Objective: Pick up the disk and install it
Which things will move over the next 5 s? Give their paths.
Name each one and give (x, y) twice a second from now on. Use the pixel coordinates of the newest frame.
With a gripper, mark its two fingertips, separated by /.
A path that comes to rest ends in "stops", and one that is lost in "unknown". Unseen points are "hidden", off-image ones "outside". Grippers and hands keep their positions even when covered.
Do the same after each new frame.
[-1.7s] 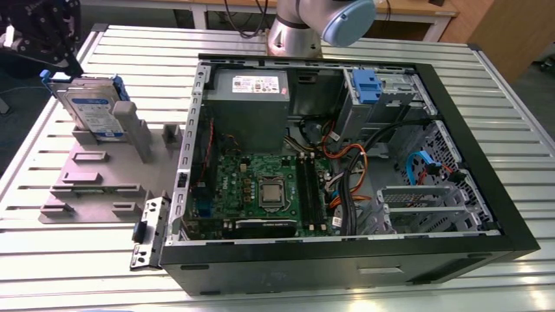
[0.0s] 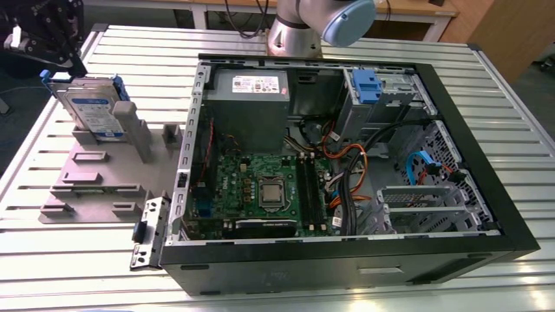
black robot gripper: (79, 76)/(82, 73) (75, 80)/(85, 69) (71, 83)/(87, 65) (70, 85)/(88, 64) (69, 86)/(88, 63) (72, 88)/(87, 66) (75, 91)/(87, 69) (77, 94)/(87, 72) (79, 98)/(88, 76) stops

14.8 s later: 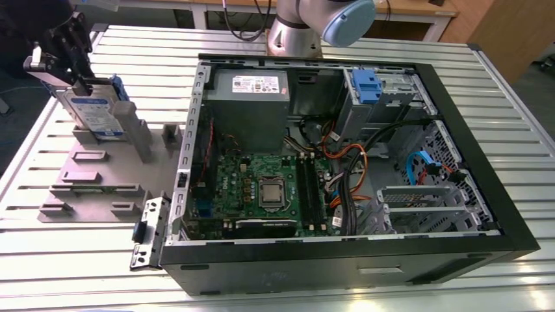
hard disk in blue caddy: (92, 106) (91, 104) (90, 104) (90, 103) (90, 102) (89, 100) (88, 98) (85, 95) stops
black robot gripper: (83, 95)/(88, 87) (82, 93)/(87, 85) (81, 92)/(86, 84) (81, 92)/(86, 83) (80, 91)/(85, 82) (79, 89)/(84, 81) (77, 87)/(82, 78) (75, 83)/(80, 74) (72, 79)/(77, 70) stops

